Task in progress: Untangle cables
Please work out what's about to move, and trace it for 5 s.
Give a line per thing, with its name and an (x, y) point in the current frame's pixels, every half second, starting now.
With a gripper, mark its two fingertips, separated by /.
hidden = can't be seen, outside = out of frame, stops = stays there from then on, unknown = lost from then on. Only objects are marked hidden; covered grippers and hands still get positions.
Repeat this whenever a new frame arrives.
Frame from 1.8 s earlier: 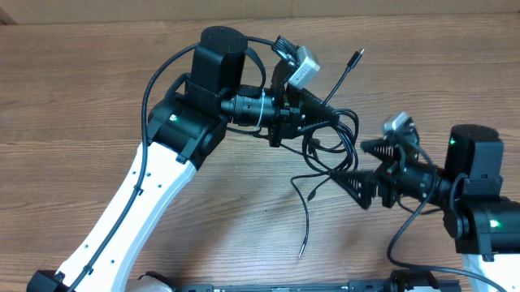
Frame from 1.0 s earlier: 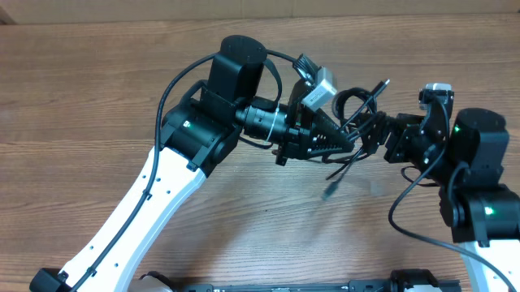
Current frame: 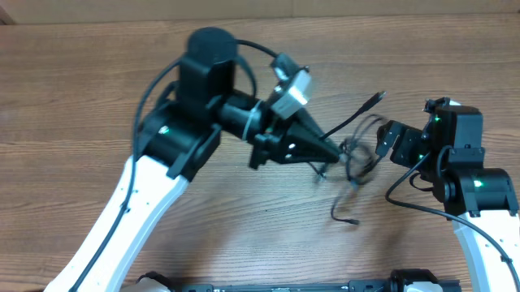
tangled black cables: (354, 156) (321, 175) (288, 193) (262, 208) (262, 208) (262, 208) (263, 209) (268, 214) (286, 208) (310, 181) (326, 167)
robot's left gripper: (337, 158)/(337, 159) (328, 154)/(328, 154) (264, 150)/(273, 154) (239, 161)/(270, 171) (275, 184)/(296, 206) (286, 169)/(298, 206) (286, 176)/(295, 206) (293, 188)/(293, 189) (304, 171)/(304, 171) (316, 139)/(316, 139) (339, 133)/(339, 133)
robot's right gripper: (382, 133)/(424, 148) (385, 137)/(427, 153) (382, 138)/(423, 153) (378, 140)/(419, 154) (378, 140)/(419, 154) (377, 141)/(418, 155) (377, 142)/(418, 155) (377, 142)/(418, 155) (375, 149)/(417, 162) (357, 163)/(396, 167) (353, 157)/(391, 157)

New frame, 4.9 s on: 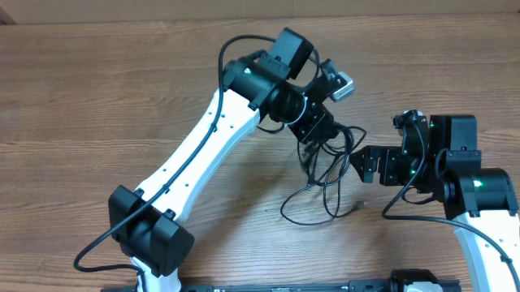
tangled black cables: (325, 166) (328, 172) (327, 172) (322, 169) (319, 165) (319, 163) (309, 166) (308, 172) (304, 186) (300, 201) (297, 213)
robot's left gripper: (336, 134)/(336, 134) (344, 137)/(344, 137) (342, 140)/(344, 144) (320, 134)/(326, 146) (316, 134)/(322, 145) (316, 125)/(326, 146) (307, 90)/(328, 125) (219, 68)/(266, 81) (220, 78)/(265, 88) (235, 81)/(278, 93) (237, 88)/(279, 101)
robot's right gripper: (353, 159)/(391, 160) (346, 141)/(382, 138) (353, 137)/(353, 137) (351, 136)/(351, 136) (355, 129)/(355, 129) (361, 118)/(361, 118) (350, 131)/(350, 131) (348, 138)/(348, 138) (354, 123)/(354, 123) (322, 121)/(339, 118) (337, 147)/(375, 153)

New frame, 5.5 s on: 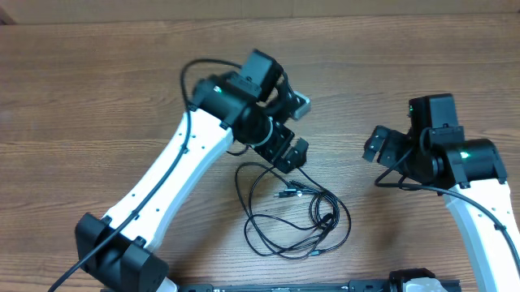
tangled black cables: (297, 213) (297, 213) (297, 213) (297, 213) (297, 213) (305, 206) (314, 198) (308, 186) (309, 188) (310, 186) (309, 182)
robot's left gripper: (272, 140)/(304, 163) (292, 185)/(322, 204) (300, 204)/(328, 213) (293, 205)/(331, 208) (310, 201)/(337, 202) (329, 205)/(330, 205) (329, 162)/(329, 162) (316, 142)/(316, 142) (318, 153)/(318, 153) (319, 149)/(320, 149) (292, 131)/(292, 131)
robot's right gripper: (369, 147)/(410, 166) (412, 141)/(445, 174) (413, 141)/(445, 174) (413, 141)/(445, 174) (412, 140)/(443, 173) (411, 141)/(443, 174) (363, 158)/(396, 169) (328, 177)/(352, 166) (327, 170)/(345, 155) (335, 159)/(335, 159) (333, 159)/(333, 159)

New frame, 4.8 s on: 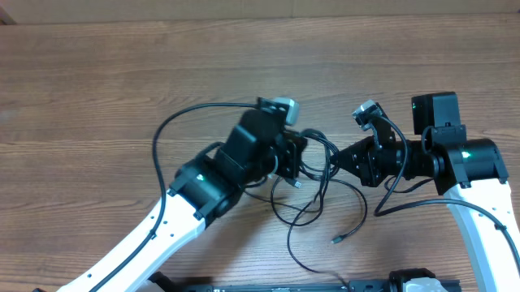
tangled black cables: (310, 185) (307, 177) (315, 169) (308, 167) (302, 166) (301, 166) (293, 167) (292, 165) (293, 163) (295, 161) (298, 161)
robot's left gripper: (302, 139)/(302, 139) (294, 129)/(294, 129) (287, 117)/(287, 117) (281, 114)/(282, 114) (281, 113)/(282, 113) (281, 113)/(282, 113) (274, 109)/(274, 109) (230, 123)/(230, 123) (272, 133)/(272, 133) (279, 142)/(279, 142) (271, 145)/(271, 145)
robot's right gripper: (334, 159)/(334, 159) (340, 151)/(340, 151) (354, 147)/(363, 151) (349, 145)/(377, 154) (331, 156)/(357, 138) (317, 158)/(333, 134) (301, 164)/(301, 163) (304, 160)/(304, 160) (305, 157)/(305, 157) (308, 150)/(308, 150) (315, 145)/(315, 145)

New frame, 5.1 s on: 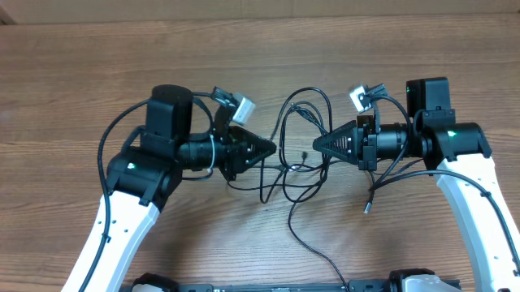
tangled black cables: (299, 161) (300, 159) (296, 160) (287, 165) (277, 168) (268, 158) (244, 117) (240, 108) (264, 134) (279, 151) (262, 130)
robot's left gripper: (275, 148)/(275, 148) (275, 143)/(280, 149) (275, 142)/(280, 148) (276, 142)/(276, 142) (256, 129)/(256, 129) (247, 120)/(247, 120) (201, 47)/(201, 47) (237, 73)/(237, 73) (275, 111)/(275, 111) (280, 101)/(280, 101) (240, 50)/(240, 50)
robot's right gripper: (315, 145)/(315, 145) (313, 147)/(313, 147) (309, 151)/(309, 151) (299, 165)/(299, 165) (297, 192)/(297, 192) (316, 167)/(316, 167) (322, 166)/(341, 156) (319, 150)/(330, 133) (322, 144)/(317, 111) (304, 138)/(304, 138) (303, 157)/(309, 134)

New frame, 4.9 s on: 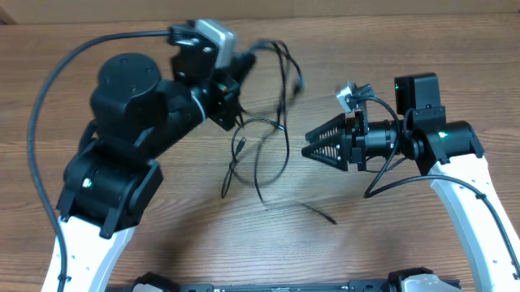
tangled black cables: (263, 134) (258, 114) (273, 131) (276, 136) (279, 141) (280, 144) stops
robot's left gripper: (251, 56)/(251, 56) (245, 54)/(245, 54) (276, 81)/(276, 81) (279, 48)/(280, 48) (256, 62)/(267, 68) (209, 108)/(235, 111) (187, 111)/(233, 112) stops
robot's right gripper: (304, 152)/(307, 138) (302, 148)/(308, 121) (300, 102)/(310, 85) (313, 95)/(336, 100) (324, 110)/(353, 121) (326, 118)/(356, 131) (326, 111)/(358, 123) (322, 111)/(354, 119) (315, 115)/(343, 113) (311, 126)/(323, 124) (310, 137)/(310, 137)

